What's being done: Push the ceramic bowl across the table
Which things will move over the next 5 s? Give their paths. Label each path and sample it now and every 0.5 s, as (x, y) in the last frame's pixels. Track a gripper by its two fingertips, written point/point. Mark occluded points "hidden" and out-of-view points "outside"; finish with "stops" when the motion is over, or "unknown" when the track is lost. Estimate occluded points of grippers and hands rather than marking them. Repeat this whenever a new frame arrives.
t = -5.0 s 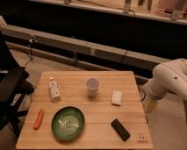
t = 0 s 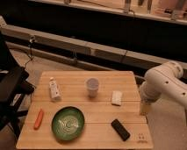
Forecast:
robot's right gripper: (142, 114)/(140, 92) (141, 114)/(139, 92) (140, 115)/(138, 93) (138, 115)/(136, 93) (137, 116)/(135, 94) (135, 116)/(133, 94) (134, 117)/(131, 95) (132, 118)/(129, 96) (129, 119)/(126, 97) (128, 120)/(123, 98) (127, 120)/(122, 98)

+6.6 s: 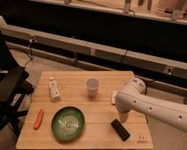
robot's right gripper: (122, 120)/(116, 99) (119, 116)/(115, 103) (109, 110)/(108, 108) (105, 112)/(104, 111) (100, 116)/(100, 115) (100, 115)/(99, 114) (97, 116)/(96, 115) (94, 116)/(94, 115) (93, 117)/(93, 115) (91, 117)/(91, 116) (90, 118)/(89, 116)

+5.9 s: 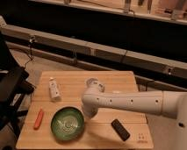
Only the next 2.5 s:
green ceramic bowl: (67, 124) (66, 124) (65, 125) (63, 126) (62, 126) (60, 127)
robot's right gripper: (87, 118)/(86, 117) (85, 119)/(85, 118) (84, 119)/(83, 118) (83, 120)/(82, 119) (81, 120)/(80, 119) (80, 121)/(79, 120)

